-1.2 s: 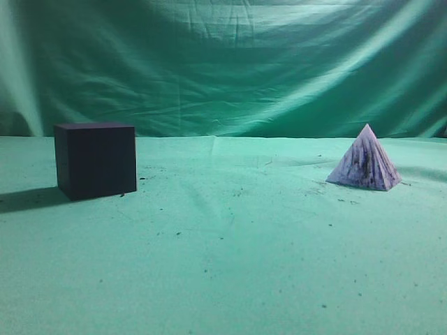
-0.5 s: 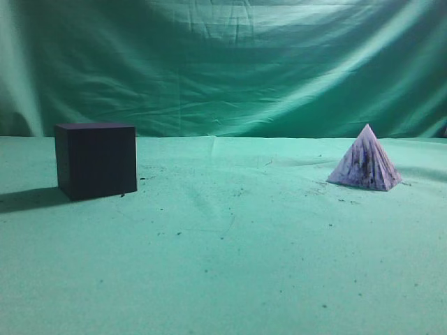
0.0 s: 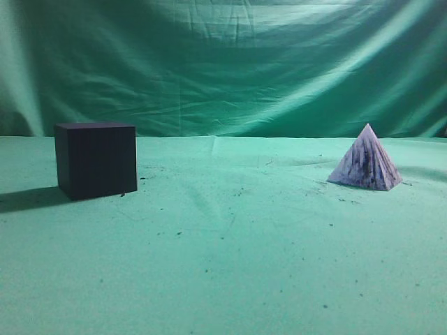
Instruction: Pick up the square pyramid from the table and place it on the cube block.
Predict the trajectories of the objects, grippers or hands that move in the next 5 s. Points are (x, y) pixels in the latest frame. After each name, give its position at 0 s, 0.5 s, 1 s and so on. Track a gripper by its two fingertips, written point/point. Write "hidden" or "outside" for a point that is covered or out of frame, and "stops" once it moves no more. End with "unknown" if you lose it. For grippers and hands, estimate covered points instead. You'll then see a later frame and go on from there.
marbled purple square pyramid: (365, 164) (365, 164) (365, 164) (365, 164) (360, 150) (352, 129) (344, 108) (273, 104) (190, 103) (108, 102) (92, 102)
black robot gripper: outside outside outside (347, 126)/(401, 122) (344, 126)/(394, 120) (340, 126)/(382, 117) (335, 126)/(371, 114) (253, 103)/(302, 96) (157, 76)/(222, 75) (61, 49)/(142, 54) outside

